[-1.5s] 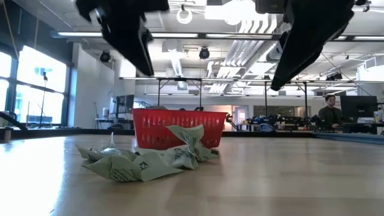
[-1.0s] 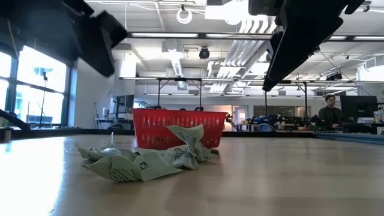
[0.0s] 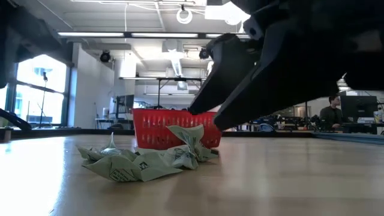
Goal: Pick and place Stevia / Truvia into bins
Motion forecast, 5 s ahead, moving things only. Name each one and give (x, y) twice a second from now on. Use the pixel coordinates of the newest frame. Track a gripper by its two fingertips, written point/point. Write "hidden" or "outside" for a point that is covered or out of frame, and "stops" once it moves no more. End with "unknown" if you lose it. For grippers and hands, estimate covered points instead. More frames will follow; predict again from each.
green sweetener packet: (190, 139) (189, 139) (189, 139) (184, 134) (177, 127) (177, 127) (177, 127) (177, 127) (177, 127) (177, 127) hidden
green sweetener packet: (203, 152) (202, 152) (201, 151) (201, 151) (200, 149) (200, 149) (199, 149) (199, 123) (199, 96) (194, 78) hidden
robot's left gripper: (0, 93)/outside outside outside outside outside (10, 104)/outside (10, 105)/outside (10, 108)/outside (10, 109)/outside (23, 105)/outside (62, 100)/(49, 96)
robot's right gripper: (215, 123)/(192, 111) (190, 137)/(183, 121) (190, 142)/(185, 132) (182, 140)/(183, 137) (202, 104)/(202, 104) (218, 149)/(221, 153) (204, 147)/(208, 144) (195, 158)/(202, 150) (203, 159)/(204, 158) (199, 74)/(201, 75) (179, 88)/(185, 93)

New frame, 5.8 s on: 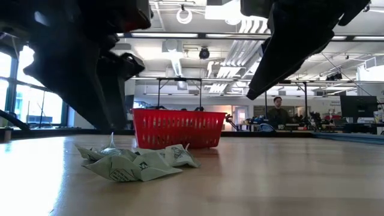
green sweetener packet: (113, 152) (107, 151) (124, 126) (153, 88) hidden hidden hidden hidden hidden hidden hidden
green sweetener packet: (91, 154) (86, 156) (83, 156) (82, 155) (82, 155) (82, 155) (83, 155) (86, 156) (111, 124) (142, 92) (175, 110)
robot's left gripper: (121, 129)/(103, 131) (108, 140)/(89, 143) (95, 135)/(92, 135) (158, 90)/(158, 90) (166, 96)/(164, 97) (105, 99)/(71, 93) (99, 134)/(65, 131) (106, 157)/(75, 165) (97, 162)/(96, 163) (147, 92)/(147, 92) (173, 96)/(174, 97)
robot's right gripper: (251, 89)/(249, 96) (253, 89)/(252, 97) (248, 93)/(249, 98) (279, 102)/(273, 103) (311, 103)/(298, 105) (305, 106)/(285, 106) (274, 108)/(256, 111) (261, 116)/(249, 116) (251, 116)/(243, 116) (260, 118)/(253, 117) (265, 116)/(258, 115)

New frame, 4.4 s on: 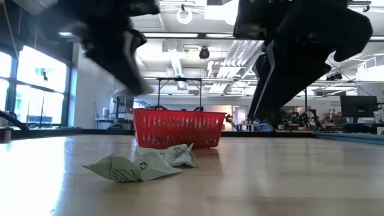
red plastic basket: (178, 128) (178, 128) (178, 128) (178, 128) (178, 128) (179, 128) (179, 128) (179, 128) (179, 128) (175, 120) (168, 123)
green sweetener packet: (137, 90) (173, 109) (175, 110) (175, 110) (177, 111) (177, 113) (177, 113) (177, 113) (177, 113) (171, 106) hidden
green sweetener packet: (179, 156) (179, 156) (179, 156) (181, 156) (186, 154) (190, 112) hidden hidden hidden (183, 108) hidden
green sweetener packet: (158, 152) (158, 152) (158, 152) (159, 152) (160, 152) (176, 151) (182, 151) (182, 151) (182, 151) (185, 151) (195, 150)
robot's left gripper: (137, 98)/(137, 98) (175, 98)/(175, 99) (145, 63)/(146, 57) (82, 55)/(81, 47) (76, 57)/(76, 49) (76, 57)/(76, 49) (83, 54)/(82, 48) (81, 55)/(80, 48) (79, 56)/(79, 49) stops
robot's right gripper: (257, 118)/(251, 118) (262, 116)/(257, 115) (243, 119)/(224, 121) (196, 152)/(172, 140) (204, 177)/(187, 167) (194, 146)/(193, 146) (188, 81)/(189, 81) (186, 86)/(191, 95) (210, 130)/(197, 130) (190, 157)/(186, 151) (194, 157)/(193, 154)

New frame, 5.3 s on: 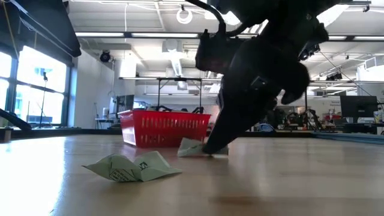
green sweetener packet: (201, 148) (179, 130) (157, 112) (157, 112) hidden (157, 112) (157, 113) hidden hidden hidden hidden
green sweetener packet: (133, 167) (133, 167) (133, 167) (133, 167) (147, 159) (160, 94) (163, 109) (157, 113) stops
robot's left gripper: (78, 56)/(77, 49) (83, 54)/(82, 47) (96, 81)/(95, 70) (132, 131)/(147, 110) (149, 186)/(166, 183) (166, 85)/(168, 84) (169, 96)/(173, 95) (121, 62)/(127, 57) outside outside outside
robot's right gripper: (205, 156)/(205, 156) (168, 79)/(168, 80) (181, 71)/(189, 80) (257, 89)/(258, 90) (267, 84)/(270, 87) (265, 77)/(272, 80) (288, 62)/(293, 67) (287, 72)/(292, 76) outside/(271, 4) outside outside/(305, 4)

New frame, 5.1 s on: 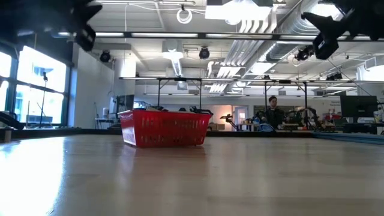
robot's left gripper: outside (85, 60)/(79, 52) (88, 28)/(82, 20) (89, 44)/(84, 36) (90, 31)/(84, 22) (91, 45)/(85, 37) (98, 45)/(94, 41) stops
robot's right gripper: outside/(305, 10) (308, 58)/(302, 71) (313, 39)/(305, 54) (301, 49)/(296, 62) (301, 49)/(296, 62) (301, 50)/(296, 63) (294, 54)/(292, 62) (305, 52)/(297, 57) stops

